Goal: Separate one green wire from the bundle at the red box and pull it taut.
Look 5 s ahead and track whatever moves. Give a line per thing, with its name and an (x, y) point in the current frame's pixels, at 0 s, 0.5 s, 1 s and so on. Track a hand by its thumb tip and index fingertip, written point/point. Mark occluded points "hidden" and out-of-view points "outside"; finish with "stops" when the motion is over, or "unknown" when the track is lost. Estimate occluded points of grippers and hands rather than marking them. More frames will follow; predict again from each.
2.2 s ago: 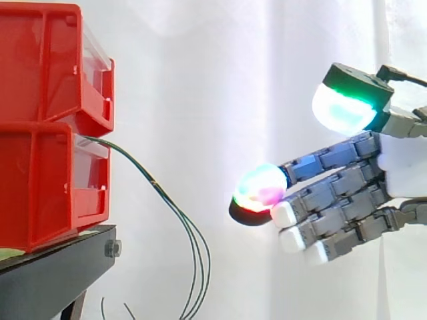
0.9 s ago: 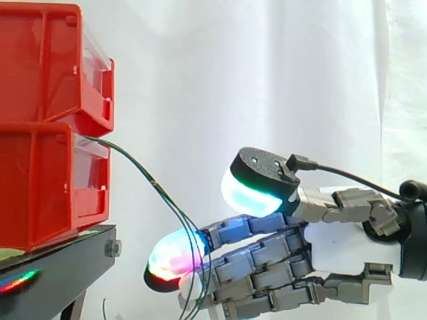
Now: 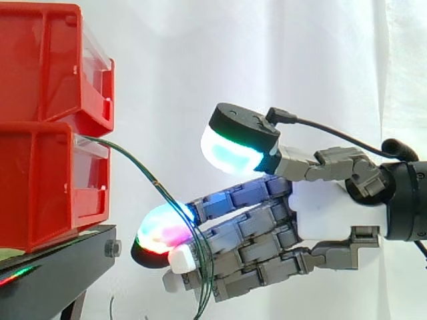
green wire: (202, 245) (207, 243) (234, 212) (244, 198) (246, 200) (250, 202) (252, 190) (251, 168) (246, 167) (253, 175) (258, 180)
green wire bundle with yellow tie: (198, 243) (204, 241) (231, 213) (241, 201) (242, 202) (246, 204) (248, 193) (249, 175) (246, 176) (250, 181) (256, 181)
five-fingered robot hand: (208, 153)/(147, 227) (204, 153)/(147, 217) (200, 154)/(169, 190) (198, 153)/(177, 176) (201, 153)/(181, 174) (201, 151)/(183, 173) (197, 140)/(182, 166) (193, 122)/(180, 153) (191, 124)/(180, 155) (192, 122)/(181, 164) (193, 125)/(181, 169)

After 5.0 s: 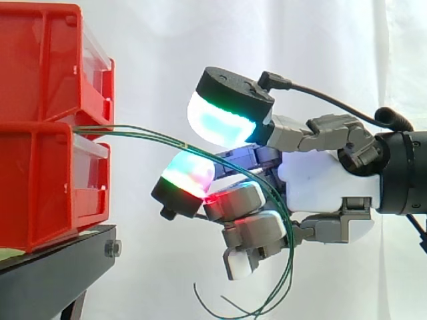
green wire: (258, 180) (258, 179) (258, 177) (254, 178) (245, 188) (225, 237) (225, 228) (232, 213) (244, 202) (253, 184) (257, 190)
green wire bundle with yellow tie: (256, 181) (256, 180) (256, 179) (252, 179) (244, 189) (222, 239) (223, 230) (230, 213) (242, 202) (251, 186) (255, 191)
five-fingered robot hand: (193, 125)/(181, 169) (193, 131)/(182, 168) (193, 137)/(183, 167) (190, 115)/(181, 169) (191, 119)/(173, 173) (185, 188)/(165, 242) (181, 171)/(164, 222) (185, 155)/(171, 197) (198, 157)/(187, 188) (207, 151)/(201, 177) (212, 146)/(204, 181)

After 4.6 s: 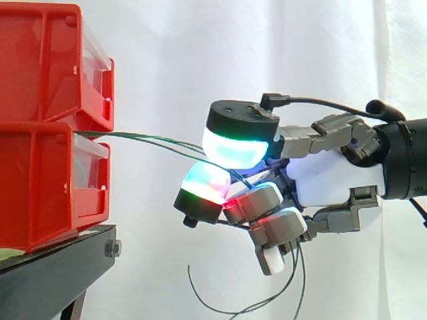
green wire: (250, 181) (259, 192) (268, 171) (267, 156) (264, 148) (267, 151) (268, 155) (263, 156) (273, 166) stops
green wire bundle with yellow tie: (249, 186) (256, 192) (266, 172) (266, 158) (263, 151) (263, 153) (264, 157) (261, 160) (270, 167) stops
five-fingered robot hand: (209, 153)/(202, 178) (212, 144)/(205, 181) (208, 138)/(209, 166) (220, 120)/(217, 153) (220, 119)/(221, 149) (221, 121)/(223, 152) (227, 126)/(225, 157) (234, 139)/(227, 162) (226, 132)/(231, 167) (231, 136)/(234, 170) (231, 139)/(234, 170)

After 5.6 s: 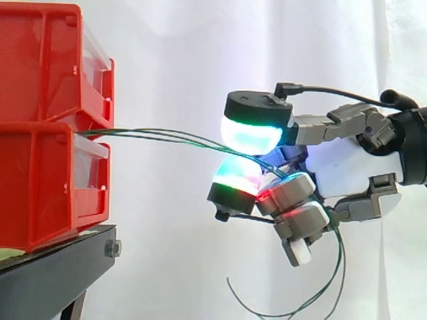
green wire: (272, 167) (263, 164) (270, 174) (268, 175) (262, 171) (261, 164) (263, 154) (261, 148) (267, 149) (270, 147) (269, 145)
green wire bundle with yellow tie: (270, 169) (260, 171) (267, 176) (267, 176) (262, 175) (261, 169) (262, 157) (260, 150) (265, 151) stops
five-fingered robot hand: (228, 140)/(234, 171) (239, 152)/(234, 171) (232, 146)/(234, 177) (230, 147)/(235, 179) (235, 153)/(235, 180) (232, 145)/(233, 172) (224, 130)/(229, 159) (220, 119)/(227, 153) (221, 123)/(227, 153) (221, 121)/(225, 148) (221, 118)/(223, 145)

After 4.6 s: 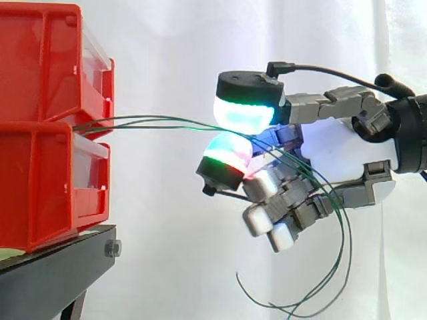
green wire: (270, 147) (268, 145) (266, 147) (272, 156) (278, 157) (281, 157) (279, 156) (276, 153) (273, 151) (269, 149) (267, 154)
green wire bundle with yellow tie: (268, 151) (266, 149) (267, 152) (266, 171) (224, 199) (176, 221) (172, 219) stops
five-fingered robot hand: (221, 121)/(224, 147) (221, 118)/(224, 145) (227, 122)/(229, 150) (236, 134)/(239, 161) (235, 132)/(241, 161) (234, 129)/(243, 157) (235, 125)/(244, 156) (235, 122)/(244, 157) (233, 126)/(245, 158) (232, 131)/(246, 160) (232, 139)/(246, 167)

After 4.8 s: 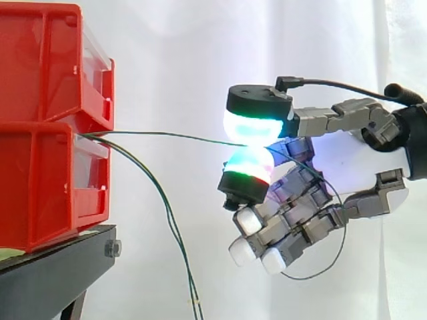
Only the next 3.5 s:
green wire: (267, 147) (268, 164) (266, 167) (255, 129) (257, 136) stops
five-fingered robot hand: (231, 133)/(246, 161) (233, 147)/(246, 176) (233, 148)/(242, 178) (224, 106)/(230, 138) (225, 113)/(232, 145) stops

